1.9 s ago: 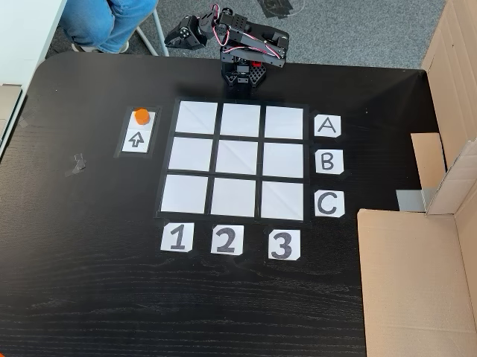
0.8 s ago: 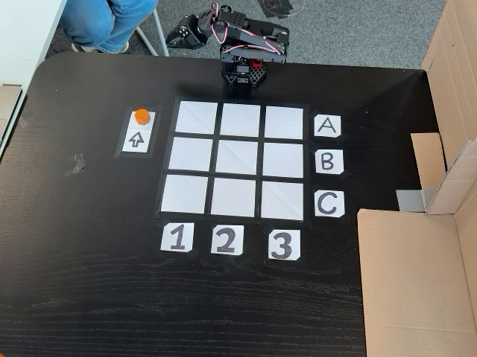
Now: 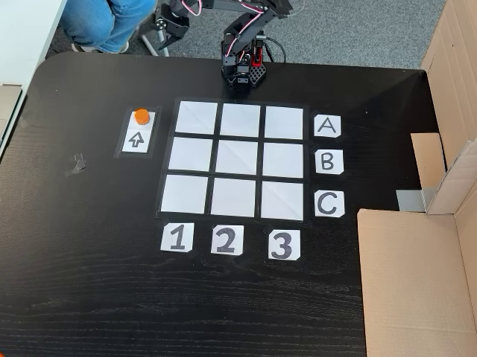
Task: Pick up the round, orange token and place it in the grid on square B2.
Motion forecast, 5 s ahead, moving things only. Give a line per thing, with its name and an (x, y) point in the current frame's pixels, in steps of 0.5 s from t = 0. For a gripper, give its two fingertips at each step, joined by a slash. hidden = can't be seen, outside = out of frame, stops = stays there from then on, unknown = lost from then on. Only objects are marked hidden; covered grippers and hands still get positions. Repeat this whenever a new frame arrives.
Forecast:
round orange token: (142, 116) (142, 116) (142, 116) (142, 116) (142, 116) (142, 116) (142, 116) (140, 116) (130, 108) (143, 95) (196, 99)
gripper: (156, 50)/(141, 43) (162, 61)/(131, 58) (153, 78)/(122, 82) (150, 91)/(121, 101) (152, 103)/(123, 117) (152, 111)/(124, 127) (150, 114)/(121, 129) (147, 118)/(139, 121) (139, 113)/(131, 116) (137, 93)/(129, 95) (204, 101)/(201, 105)

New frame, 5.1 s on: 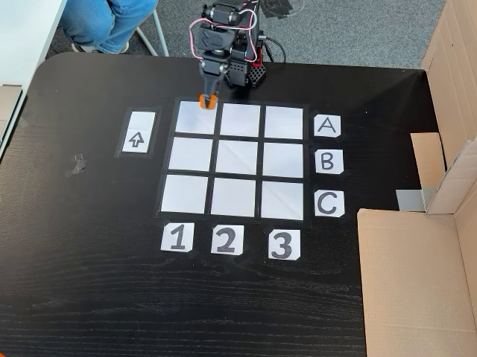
round orange token: (208, 101) (220, 116) (229, 131) (231, 140) (234, 149) stops
gripper: (212, 104)/(209, 107) (226, 120)/(224, 126) (233, 128)/(231, 136) (234, 138)/(232, 145) (237, 146)/(236, 153) (238, 144)/(233, 167) (232, 131)/(223, 151) (163, 70)/(161, 67) (165, 41)/(165, 41) stops

